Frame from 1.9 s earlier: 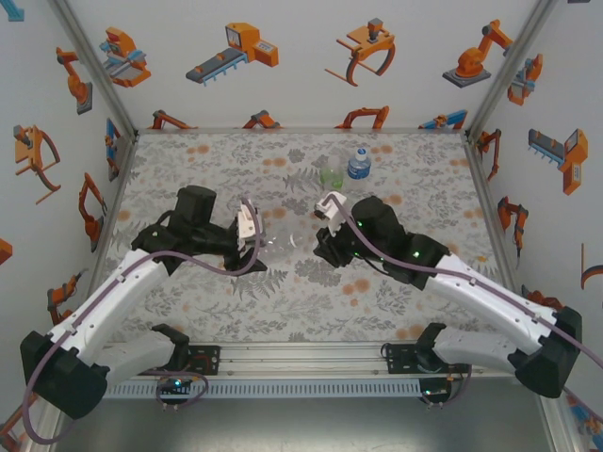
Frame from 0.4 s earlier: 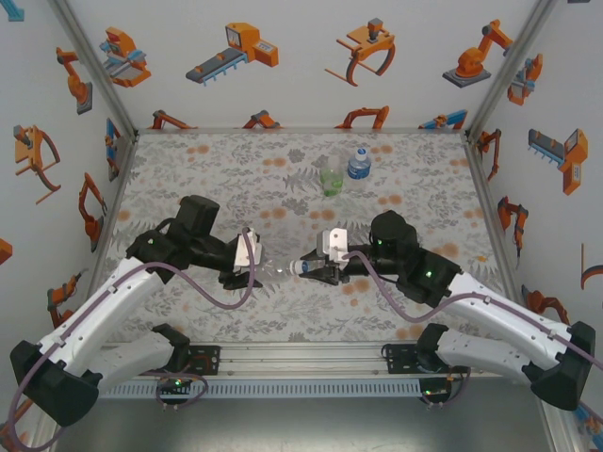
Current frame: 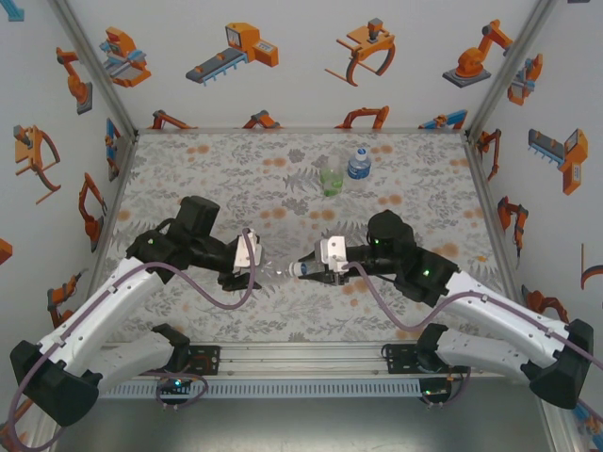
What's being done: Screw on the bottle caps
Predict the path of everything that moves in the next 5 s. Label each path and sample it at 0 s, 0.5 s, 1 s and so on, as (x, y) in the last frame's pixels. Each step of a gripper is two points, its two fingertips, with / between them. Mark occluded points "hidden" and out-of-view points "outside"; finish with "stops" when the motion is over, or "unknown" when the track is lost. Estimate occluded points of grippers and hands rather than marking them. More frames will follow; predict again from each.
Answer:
clear plastic bottle: (267, 272) (265, 275) (268, 272) (265, 268) (263, 255) (270, 252) (274, 252) (275, 258) (276, 262) stops
white and blue bottle cap: (299, 269) (297, 272) (300, 269) (297, 263) (292, 247) (298, 245) (302, 246) (304, 253) (306, 259) (305, 262) (301, 261)
robot's left gripper: (272, 262)/(269, 283) (272, 266)/(268, 286) (276, 263)/(271, 284) (272, 257)/(269, 278) (269, 241)/(269, 262) (276, 241)/(275, 261) (280, 242)/(279, 262) (283, 252)/(279, 272) (284, 253)/(280, 274) (282, 257)/(278, 277) (277, 256)/(275, 275)
robot's right gripper: (296, 275)/(295, 260) (295, 286)/(292, 272) (299, 285)/(297, 271) (291, 269)/(292, 253) (295, 228)/(303, 227) (304, 225)/(313, 230) (311, 227)/(326, 213) (307, 273)/(308, 248) (303, 273)/(304, 254) (299, 266)/(300, 253) (305, 243)/(312, 246)

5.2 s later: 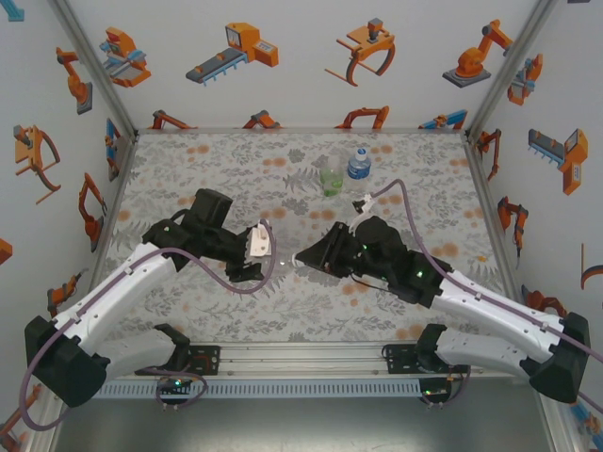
robot's left gripper: (277, 254)/(275, 273) (284, 249)/(281, 269) (286, 253)/(282, 273) (288, 256)/(283, 276) (284, 258)/(280, 278) (280, 256)/(278, 275) (287, 255)/(284, 275) (288, 258)/(284, 278) (287, 260)/(282, 279) (282, 255)/(280, 274) (285, 250)/(283, 270)
robot's right gripper: (309, 241)/(315, 245) (314, 241)/(327, 227) (302, 271)/(302, 248) (304, 271)/(303, 257) (302, 251)/(309, 244) (312, 241)/(318, 247) (306, 254)/(313, 236) (307, 277)/(306, 258) (303, 267)/(305, 254) (309, 243)/(316, 247) (307, 237)/(317, 228)

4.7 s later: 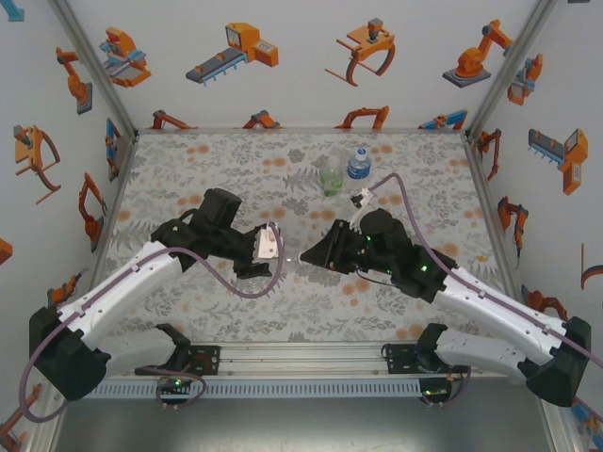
robot's right gripper: (311, 239)/(318, 242) (305, 253)/(311, 235) (307, 277)/(305, 256) (306, 270)/(306, 257) (318, 240)/(323, 244) (317, 232)/(327, 234) (310, 271)/(312, 246) (308, 275)/(308, 259) (308, 251)/(314, 243) (317, 236)/(322, 242) (314, 229)/(327, 221)

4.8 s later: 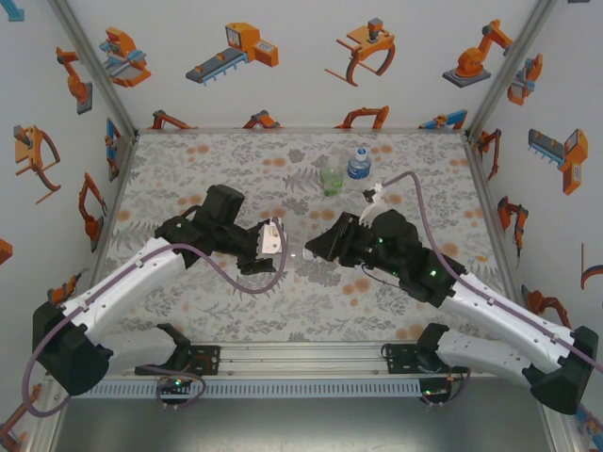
clear plastic bottle: (282, 257) (282, 260) (283, 264) (283, 266) (280, 262) (281, 266) (282, 268) (282, 270) (281, 267) (279, 264) (285, 252)
white and blue bottle cap: (310, 253) (311, 258) (312, 262) (312, 263) (307, 259) (309, 263) (311, 266) (311, 268) (309, 264) (306, 261) (309, 245)
robot's left gripper: (288, 247)/(286, 267) (289, 251)/(286, 271) (291, 255)/(286, 275) (291, 257)/(286, 277) (287, 255)/(284, 274) (288, 257)/(285, 276) (290, 259)/(286, 278) (291, 261)/(286, 281) (290, 260)/(285, 280) (285, 256)/(282, 276) (288, 245)/(283, 283)
robot's right gripper: (317, 228)/(327, 231) (309, 262)/(313, 238) (308, 275)/(306, 256) (307, 269)/(307, 255) (313, 242)/(319, 244) (309, 237)/(319, 240) (309, 255)/(315, 236) (309, 281)/(307, 261) (306, 265)/(308, 252) (313, 241)/(318, 245) (316, 227)/(323, 231)

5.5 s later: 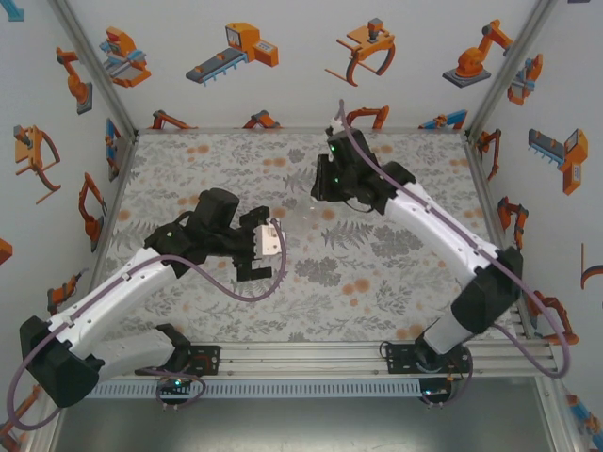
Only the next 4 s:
clear plastic bottle: (304, 215) (306, 193) (304, 184) stops
white and blue bottle cap: (317, 196) (310, 175) (304, 167) stops
robot's left gripper: (281, 230)/(281, 269) (281, 231)/(282, 269) (282, 232)/(283, 270) (283, 231)/(284, 269) (269, 200)/(285, 233) (207, 214)/(237, 229) (181, 216)/(212, 221) (185, 211)/(214, 214) (186, 212)/(215, 215)
robot's right gripper: (316, 176)/(326, 176) (306, 156)/(315, 154) (302, 153)/(311, 150) (297, 152)/(315, 147) (338, 152)/(373, 145) (393, 201)/(426, 201) (405, 189)/(438, 191) (409, 213)/(442, 216) (405, 213)/(436, 215)

